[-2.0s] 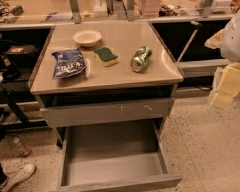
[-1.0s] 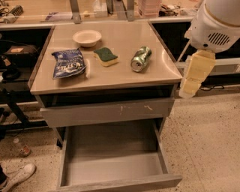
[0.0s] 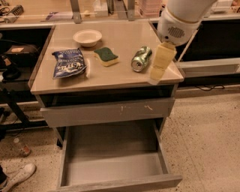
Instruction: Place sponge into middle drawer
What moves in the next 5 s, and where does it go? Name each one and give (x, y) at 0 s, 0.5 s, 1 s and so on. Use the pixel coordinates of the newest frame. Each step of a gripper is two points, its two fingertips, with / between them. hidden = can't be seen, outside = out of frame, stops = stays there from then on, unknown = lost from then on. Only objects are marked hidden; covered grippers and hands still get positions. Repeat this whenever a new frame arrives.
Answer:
robot gripper: (153, 83)/(156, 71) (139, 75)/(142, 64) (131, 68)/(135, 58) (123, 62)/(127, 52) (108, 53)/(114, 44) (100, 54)/(107, 45) (93, 55)/(101, 45) (91, 57)/(100, 48) (92, 60)/(101, 50) (94, 63)/(104, 53) (95, 65)/(105, 54)

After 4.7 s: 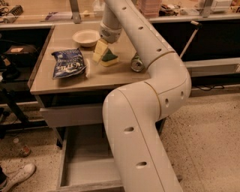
green and yellow sponge: (106, 57) (106, 57) (106, 57) (105, 56) (105, 56) (106, 46) (112, 39) (117, 41) (118, 46) (122, 53) (130, 73)
robot gripper: (94, 64)/(104, 54) (96, 65)/(106, 54) (97, 66)/(108, 55) (99, 65)/(107, 56) (101, 63)/(106, 56) (102, 55)/(107, 47) (109, 49)/(114, 41) (114, 52)/(119, 43) (115, 59)/(120, 50) (117, 67)/(122, 57) (123, 87)/(129, 76)

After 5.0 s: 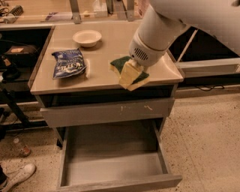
green and yellow sponge: (130, 73) (128, 90) (126, 108) (123, 127) (123, 129) (118, 136) (113, 143) (113, 146) (111, 154) (111, 155) (109, 158)
robot gripper: (123, 87)/(129, 76) (120, 103)/(126, 92) (117, 120)/(123, 109) (114, 138)/(120, 127) (114, 140)/(120, 129) (109, 145)/(115, 135) (104, 150)/(110, 141) (104, 153)/(110, 144) (102, 159)/(108, 151) (102, 160)/(108, 152) (100, 161)/(106, 154)

